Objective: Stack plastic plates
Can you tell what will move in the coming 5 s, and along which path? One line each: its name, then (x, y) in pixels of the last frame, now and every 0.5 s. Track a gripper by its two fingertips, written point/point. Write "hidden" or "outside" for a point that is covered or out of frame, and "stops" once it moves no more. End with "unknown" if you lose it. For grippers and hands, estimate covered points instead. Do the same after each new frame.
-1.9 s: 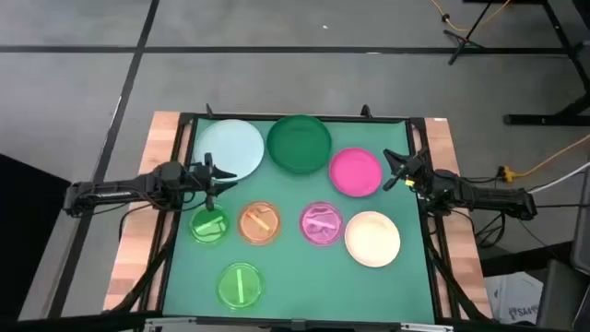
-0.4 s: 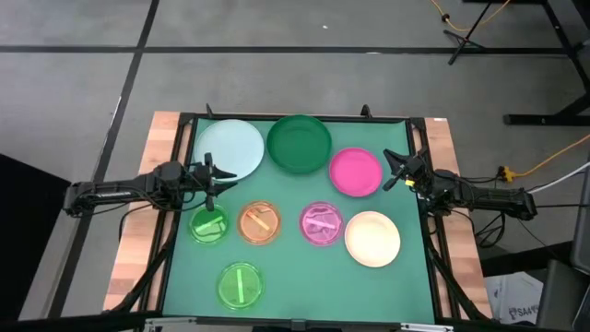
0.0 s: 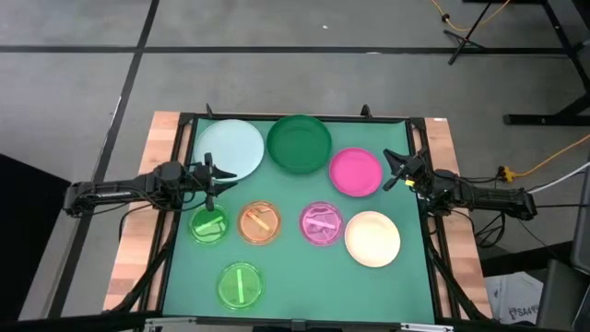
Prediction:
robot's right gripper: (384, 152)/(385, 151) (382, 154)/(382, 153) (381, 155)/(384, 152) (374, 165)/(379, 156) (377, 164)/(380, 155) (382, 159)/(384, 150) (359, 155)/(364, 144) (333, 158)/(339, 146) (319, 180)/(322, 167) (319, 192)/(322, 180) (319, 189)/(322, 176)

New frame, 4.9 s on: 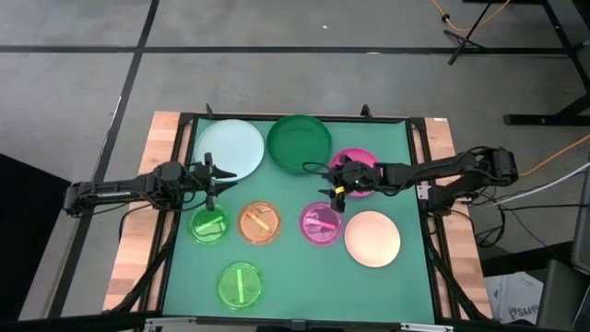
dark green plate: (299, 144) (299, 144) (299, 144) (299, 144) (300, 145) (300, 144) (299, 143) (298, 142) (286, 133) (265, 126) (254, 128)
robot's right gripper: (319, 190)/(322, 177) (312, 181)/(314, 169) (302, 174)/(304, 162) (303, 178)/(304, 166) (305, 176)/(306, 167) (305, 172)/(306, 171) (305, 171)/(305, 171) (298, 166)/(298, 166) (285, 156)/(285, 156) (273, 155)/(273, 155) (269, 158)/(269, 158)

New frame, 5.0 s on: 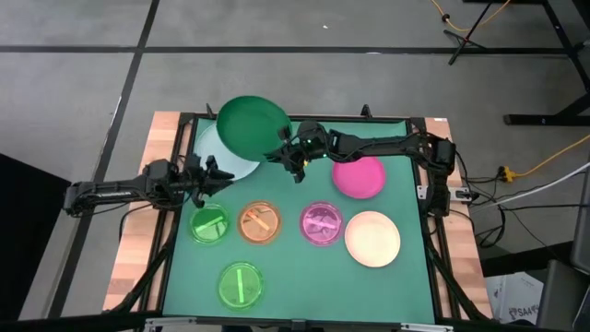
dark green plate: (254, 128) (258, 132) (260, 134) (261, 136) (260, 142) (258, 145) (253, 147) (238, 143) (223, 140) (225, 142) (228, 144)
robot's left gripper: (234, 176)/(232, 180) (228, 154)/(227, 156) (233, 144)/(234, 150) (253, 158)/(254, 165) (251, 167)/(252, 173) (252, 172)/(252, 178) (253, 177)/(253, 178) (249, 172)/(249, 172) (240, 161)/(240, 161) (245, 164)/(245, 164) (246, 168)/(246, 169)
robot's right gripper: (269, 158)/(269, 158) (273, 161)/(273, 161) (274, 162)/(274, 162) (276, 164)/(276, 164) (276, 168)/(276, 168) (276, 172)/(276, 172) (275, 172)/(275, 171) (277, 167)/(273, 160) (277, 168)/(274, 161) (277, 170)/(274, 162) (292, 168)/(290, 160)

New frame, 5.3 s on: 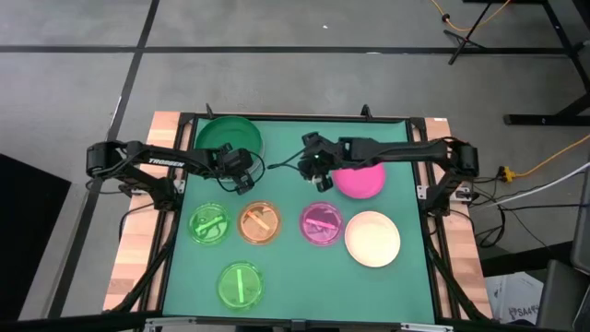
bright pink plate: (358, 174) (358, 174) (358, 174) (358, 174) (358, 174) (358, 174) (358, 174) (360, 171) (343, 168) (317, 166) (299, 179)
robot's left gripper: (246, 169)/(246, 169) (245, 168)/(248, 174) (247, 167)/(250, 173) (250, 170)/(253, 176) (250, 170)/(253, 176) (251, 170)/(254, 176) (253, 169)/(255, 175) (256, 171)/(258, 178) (273, 172)/(274, 179) (282, 177)/(282, 185) (284, 189)/(283, 197)
robot's right gripper: (304, 167)/(302, 159) (329, 171)/(328, 162) (346, 187)/(344, 178) (364, 196)/(363, 188) (368, 201)/(367, 193) (365, 200)/(365, 192) (364, 200)/(364, 192) (363, 196)/(363, 196) (349, 191)/(349, 191) (329, 189)/(329, 189) (317, 200)/(317, 200)

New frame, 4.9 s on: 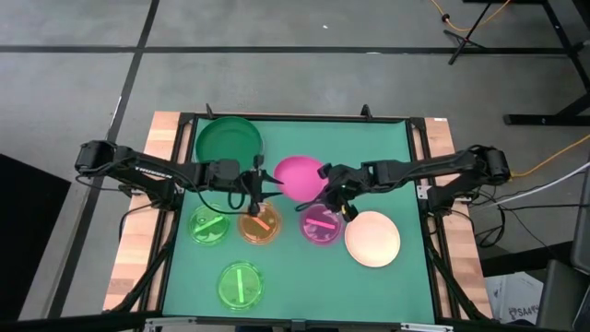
bright pink plate: (301, 179) (292, 182) (292, 182) (292, 182) (291, 182) (290, 182) (288, 178) (284, 166) (266, 141) (243, 138) (234, 145)
robot's left gripper: (284, 185)/(283, 193) (284, 194)/(283, 202) (285, 195)/(283, 203) (284, 197)/(282, 204) (281, 198)/(279, 205) (280, 201)/(279, 203) (280, 201)/(280, 201) (281, 189)/(281, 190) (273, 157)/(273, 157) (255, 156)/(256, 156) (247, 160)/(248, 160)
robot's right gripper: (319, 199)/(319, 199) (312, 201)/(312, 201) (312, 201)/(312, 201) (313, 201)/(313, 201) (310, 200)/(310, 200) (308, 199)/(308, 199) (308, 196)/(305, 191) (310, 189)/(306, 180) (317, 188)/(314, 178) (324, 189)/(321, 180) (324, 189)/(321, 180)

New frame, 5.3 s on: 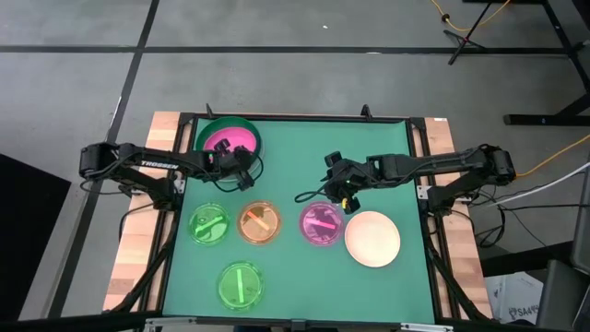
cream plate: (372, 239) (372, 239) (372, 239) (372, 239) (372, 239) (373, 239) (375, 240) (378, 241) (372, 242) (352, 226) (333, 209)
robot's left gripper: (246, 160)/(247, 161) (246, 159)/(247, 161) (244, 156)/(248, 162) (246, 156)/(250, 161) (246, 156)/(250, 161) (246, 156)/(250, 161) (246, 156)/(250, 161) (247, 156)/(250, 161) (250, 154)/(254, 159) (261, 158)/(264, 163) (283, 178)/(283, 184)
robot's right gripper: (325, 190)/(322, 181) (326, 190)/(322, 181) (338, 194)/(336, 184) (359, 207)/(359, 199) (372, 214)/(372, 206) (376, 217)/(376, 209) (378, 217)/(378, 215) (378, 216)/(378, 216) (374, 218)/(374, 218) (355, 207)/(355, 207) (338, 180)/(338, 180)

